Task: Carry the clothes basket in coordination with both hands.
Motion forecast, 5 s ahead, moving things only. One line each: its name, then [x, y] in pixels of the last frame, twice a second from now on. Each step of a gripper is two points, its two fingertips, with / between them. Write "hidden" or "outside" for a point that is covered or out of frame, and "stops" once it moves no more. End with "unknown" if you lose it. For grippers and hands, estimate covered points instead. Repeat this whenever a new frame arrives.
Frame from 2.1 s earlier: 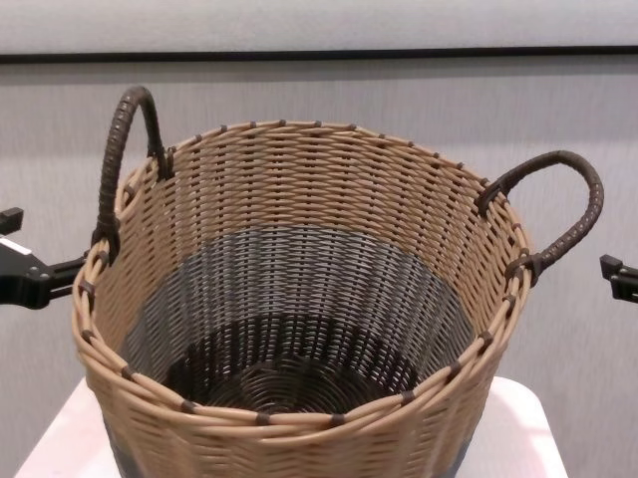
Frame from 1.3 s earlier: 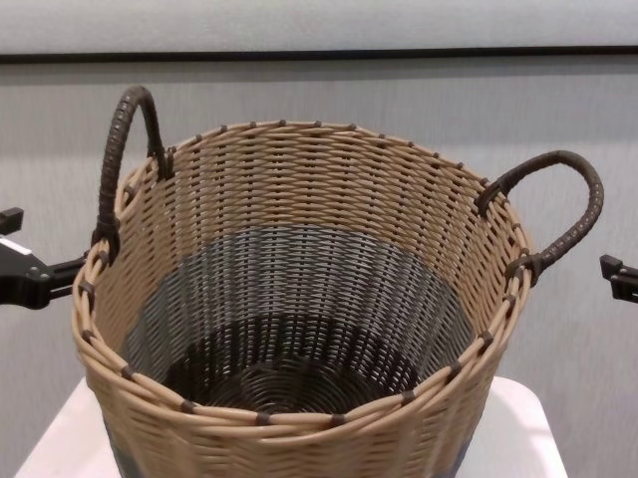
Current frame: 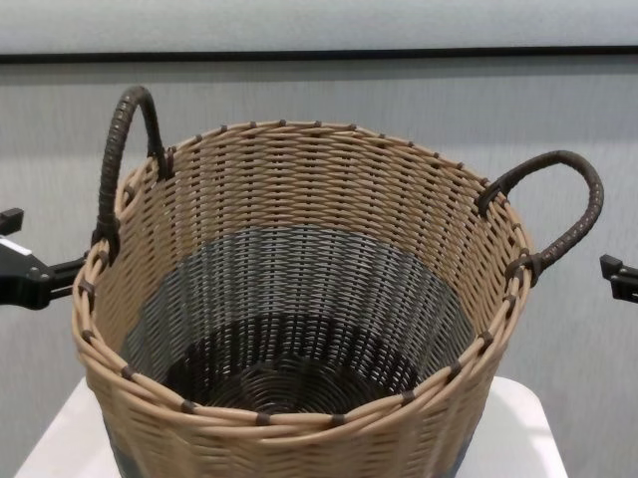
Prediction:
robot's left gripper: [28, 220]/[102, 260] [11, 217]/[86, 257] outside/[45, 232] outside/[16, 168] outside/[30, 96] [18, 62]/[77, 54] [66, 91]/[125, 93] [92, 109]/[154, 123] [88, 122]/[152, 139] [79, 129]/[146, 150] [80, 126]/[147, 149]

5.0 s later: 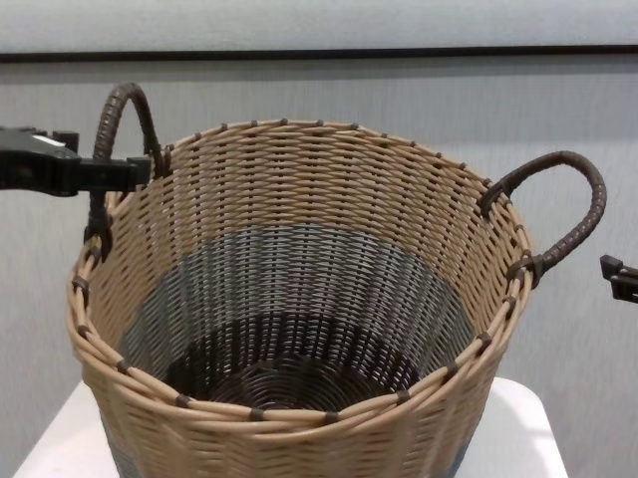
robot's right gripper: [603, 267]/outside [615, 250]/outside outside outside outside [589, 207]/outside [546, 192]/[606, 207] [513, 175]/[569, 194] [501, 175]/[557, 193] [504, 178]/[554, 194] [512, 179]/[547, 191]

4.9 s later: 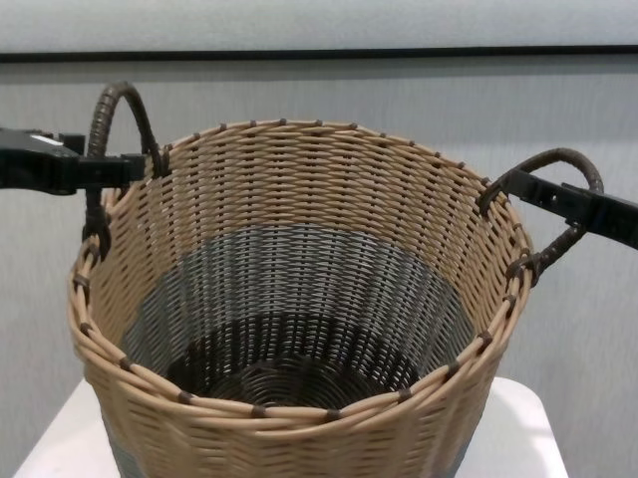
woven clothes basket: [297, 306] [291, 305] [283, 304] [282, 304] [282, 304] [279, 301] [273, 294] [266, 280] [265, 256] [268, 253] [272, 249]
robot's left gripper: [88, 128]/[139, 145] [98, 132]/[126, 141] [103, 136]/[112, 138] [105, 137]/[107, 137] [105, 137]/[107, 137] [105, 135]/[107, 135] [96, 113]/[98, 114] [78, 56]/[80, 56] [70, 4]/[73, 4] outside outside
robot's right gripper: [510, 179]/[549, 191] [522, 183]/[541, 189] [531, 186]/[539, 188] [532, 186]/[539, 188] [532, 186]/[539, 188] [530, 184]/[537, 186] [526, 167]/[533, 168] [519, 111]/[526, 111] [519, 47]/[526, 46] [521, 21]/[528, 21] [522, 20]/[530, 20]

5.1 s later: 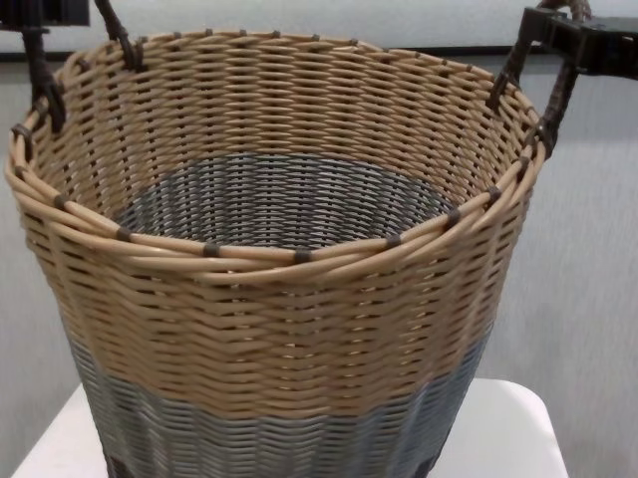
robot's right gripper: [522, 20]/[530, 20] [522, 22]/[530, 22] [522, 23]/[529, 22] [522, 23]/[529, 23] [522, 23]/[529, 23] [522, 23]/[529, 23] [522, 23]/[529, 23] [522, 23]/[529, 23] [522, 23]/[529, 23] [522, 23]/[529, 23] [508, 24]/[515, 24]

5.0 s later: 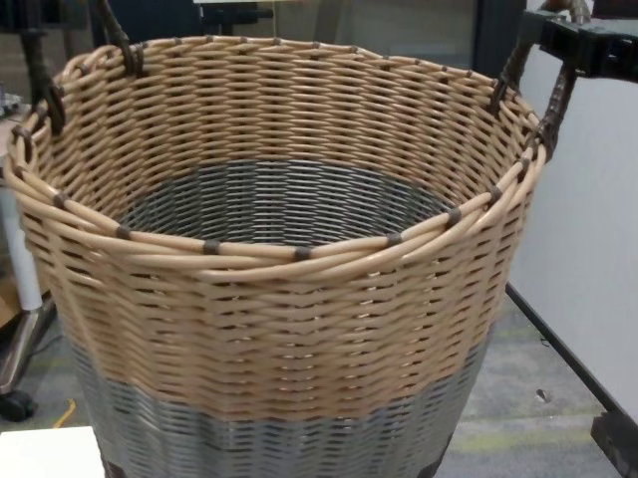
woven clothes basket: [271, 250] [238, 263] [211, 279] [185, 295] [174, 303] [169, 307] [167, 317] [164, 329] [157, 336] [157, 336] [177, 332]
robot's left gripper: outside [51, 15]/[53, 15] [22, 52]/[24, 52] [24, 81]/[26, 82] [38, 100]/[40, 101] [42, 107]/[44, 107] [42, 121]/[44, 121] [36, 140]/[37, 141] [31, 149]/[33, 149] [35, 155]/[37, 155] [52, 157]/[54, 158]
robot's right gripper: [508, 24]/[515, 24] [446, 45]/[453, 45] [368, 78]/[375, 77] [320, 99]/[327, 97] [296, 113]/[303, 111] [284, 125]/[290, 122] [279, 141]/[286, 138] [276, 164]/[283, 161] [270, 179]/[277, 176] [276, 178]/[283, 175] [305, 175]/[312, 172]

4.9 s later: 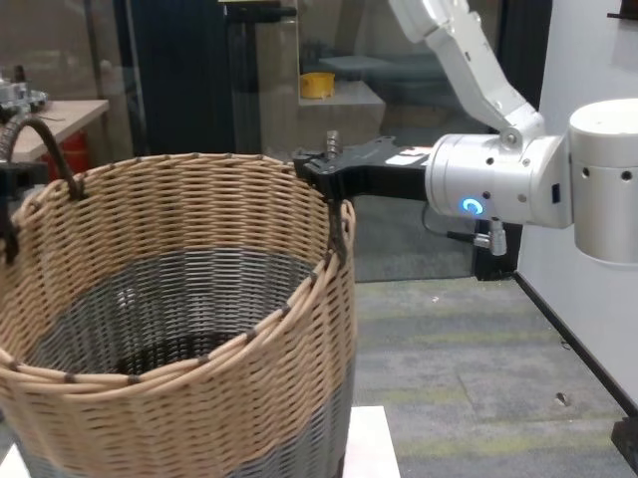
woven clothes basket: [173, 331] [187, 335] [188, 339] [187, 339] [185, 339] [189, 339] [192, 337] [192, 337] [192, 337] [200, 339] [211, 342]
robot's left gripper: [49, 157]/[50, 157] [65, 160]/[67, 160] [68, 169]/[70, 169] [66, 173]/[74, 174] [60, 170]/[86, 175] [35, 171]/[83, 179] [2, 156]/[65, 166] [6, 55]/[71, 71] outside/[76, 10] [9, 4]/[75, 23] [9, 11]/[74, 29]
robot's right gripper: [299, 175]/[305, 172] [323, 183]/[329, 181] [321, 189]/[328, 186] [317, 189]/[327, 185] [307, 191]/[332, 181] [297, 196]/[342, 176] [292, 198]/[348, 174] [291, 199]/[349, 174] [291, 198]/[349, 174] [297, 205]/[355, 188] [314, 202]/[372, 202]

